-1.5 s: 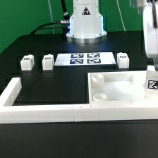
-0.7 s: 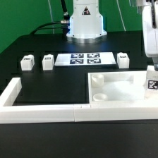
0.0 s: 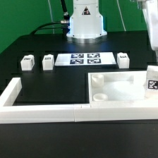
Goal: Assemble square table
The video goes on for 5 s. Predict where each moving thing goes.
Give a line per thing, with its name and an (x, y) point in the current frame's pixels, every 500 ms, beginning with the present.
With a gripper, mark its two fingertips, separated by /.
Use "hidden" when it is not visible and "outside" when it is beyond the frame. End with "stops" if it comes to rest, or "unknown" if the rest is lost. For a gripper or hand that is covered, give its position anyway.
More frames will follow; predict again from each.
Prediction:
gripper: outside outside (150, 45)/outside (144, 48)/outside (137, 52)/outside (125, 57)/(148, 54) (122, 60)/(143, 55) (120, 59)/(140, 55) (111, 56)/(131, 54) (113, 59)/(133, 57) (116, 62)/(136, 61)

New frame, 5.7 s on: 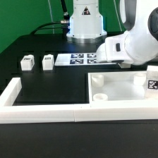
white table leg: (124, 61) (122, 56) (118, 46) (112, 35) (104, 31) (96, 37) (87, 37) (97, 57) (102, 72) (102, 79) (100, 81)
gripper: (121, 62)/(130, 61) (119, 55)/(128, 54) (115, 40)/(125, 39) (103, 28)/(115, 27) (98, 25)/(111, 24) (87, 26)/(102, 25) (79, 25)/(94, 25) (82, 42)/(96, 42) (94, 64)/(108, 64) (95, 68)/(109, 68) (94, 71)/(108, 71)

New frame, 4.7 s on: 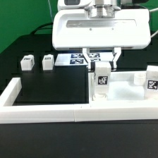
white table leg: (102, 80) (99, 82) (98, 82) (98, 82) (98, 82) (98, 82) (98, 82) (98, 82) stops
gripper: (94, 70)/(108, 70) (89, 71)/(113, 71) (86, 71)/(116, 71) (83, 69)/(114, 67) (86, 72)/(118, 68) (83, 76)/(114, 72) (92, 75)/(106, 74) (91, 73)/(103, 74) (94, 71)/(100, 75) (95, 71)/(100, 74) (87, 67)/(107, 72)

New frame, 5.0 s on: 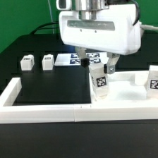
white table leg: (99, 81) (99, 81) (102, 81) (100, 82) (100, 81) (101, 81) (102, 81) (102, 81) (102, 81) stops
gripper: (87, 67)/(107, 72) (88, 69)/(117, 72) (89, 72)/(114, 73) (97, 72)/(109, 74) (100, 72)/(107, 75) (105, 72)/(107, 76) (99, 70)/(118, 75) (89, 72)/(118, 74) (90, 73)/(114, 73) (97, 72)/(108, 74) (98, 73)/(101, 77)

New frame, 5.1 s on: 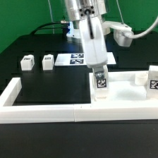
white table leg: (101, 82) (101, 82) (101, 82) (101, 82) (97, 82) (100, 82) (104, 84) (103, 83) stops
white table leg: (155, 82) (155, 82) (155, 82) (155, 82) (152, 82) (155, 82) stops
gripper: (100, 73)/(100, 77) (97, 71)/(107, 78) (92, 73)/(115, 77) (80, 77)/(110, 76) (89, 77)/(102, 77) (95, 77)/(103, 80) (107, 76)/(104, 82) (97, 75)/(111, 84) (91, 75)/(116, 80) (99, 76)/(108, 79) (101, 75)/(105, 80)

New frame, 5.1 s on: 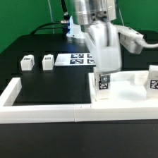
gripper: (104, 76)/(105, 81) (108, 77)/(104, 82) (99, 75)/(108, 85) (91, 75)/(113, 82) (97, 77)/(106, 81) (99, 77)/(101, 82) (103, 76)/(97, 82) (104, 76)/(96, 82) (101, 72)/(105, 84) (92, 75)/(116, 83) (99, 77)/(108, 81)

